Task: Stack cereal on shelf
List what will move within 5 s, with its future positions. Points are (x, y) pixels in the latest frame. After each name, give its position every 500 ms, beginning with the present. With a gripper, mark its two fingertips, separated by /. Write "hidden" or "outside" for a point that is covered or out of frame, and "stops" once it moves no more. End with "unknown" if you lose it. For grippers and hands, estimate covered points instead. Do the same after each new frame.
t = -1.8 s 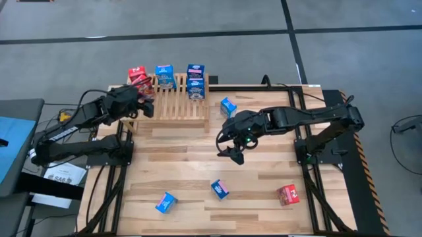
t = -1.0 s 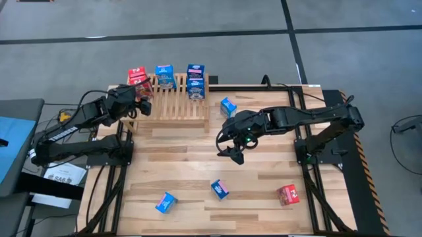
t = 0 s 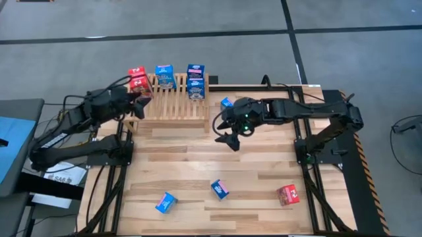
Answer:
robot's right gripper: (215, 141)/(217, 129) (216, 137)/(219, 126) (216, 137)/(219, 126) (216, 137)/(219, 126) (216, 137)/(219, 126) (218, 133)/(221, 122) (224, 115)/(230, 105) (228, 111)/(236, 102) (227, 110)/(235, 102) (227, 110)/(235, 102) (226, 113)/(234, 105)

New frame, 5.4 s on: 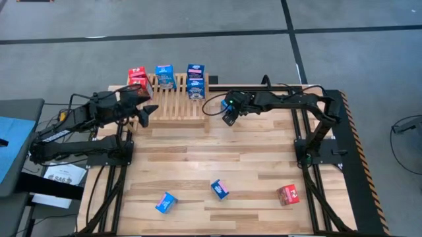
light blue cereal box: (229, 109) (229, 109) (229, 109) (232, 106) (234, 103) (230, 100) (221, 97) (213, 93) (196, 91) (179, 92) (174, 98)
robot's left gripper: (150, 97)/(158, 105) (152, 111)/(157, 121) (155, 124)/(156, 135) (161, 127)/(161, 139) (165, 133)/(165, 145) stops
robot's right gripper: (227, 113)/(233, 107) (227, 113)/(233, 108) (229, 113)/(234, 108) (233, 107)/(239, 103) (236, 105)/(241, 100) (234, 110)/(239, 104) (227, 114)/(230, 106) (223, 106)/(226, 97) (203, 93)/(206, 83) (184, 98)/(186, 89) (180, 101)/(182, 93)

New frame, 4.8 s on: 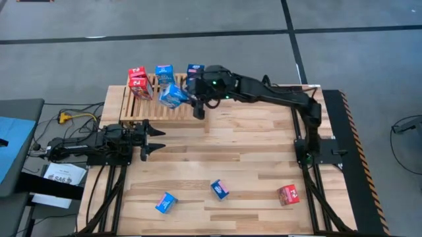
robot's right gripper: (181, 100)/(182, 91) (181, 103)/(182, 95) (181, 104)/(182, 96) (180, 105)/(182, 94) (181, 105)/(182, 94) (184, 111)/(186, 100) (178, 114)/(181, 103) (172, 119)/(175, 108) (172, 113)/(176, 103) (173, 111)/(177, 102) (174, 106)/(180, 97)

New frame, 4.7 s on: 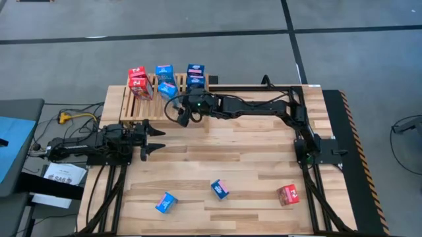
robot's right gripper: (173, 107)/(178, 97) (173, 109)/(178, 99) (169, 113)/(174, 104) (170, 107)/(175, 98) (169, 109)/(175, 99) (169, 113)/(175, 103) (173, 103)/(178, 92) stops

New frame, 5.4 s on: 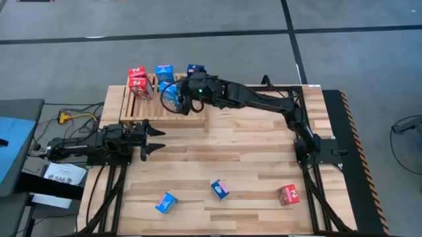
robot's right gripper: (174, 90)/(180, 79) (176, 93)/(179, 87) (178, 95)/(180, 91) (177, 94)/(179, 90) (174, 97)/(176, 92) (168, 102)/(170, 98) (167, 102)/(169, 98) (166, 104)/(168, 99) (165, 101)/(167, 96) (167, 97)/(170, 93) (168, 97)/(170, 93)

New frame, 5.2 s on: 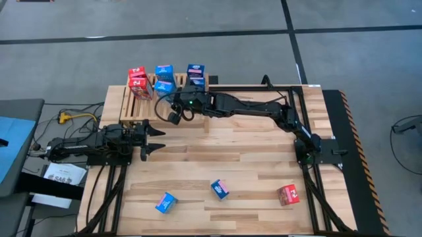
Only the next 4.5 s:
robot's right gripper: (167, 100)/(169, 96) (176, 115)/(178, 110) (199, 141)/(199, 136) (211, 163)/(216, 152) (215, 180)/(224, 169) (213, 190)/(226, 178) (212, 188)/(225, 178) (212, 194)/(225, 184) (213, 189)/(227, 180) (210, 192)/(224, 183)

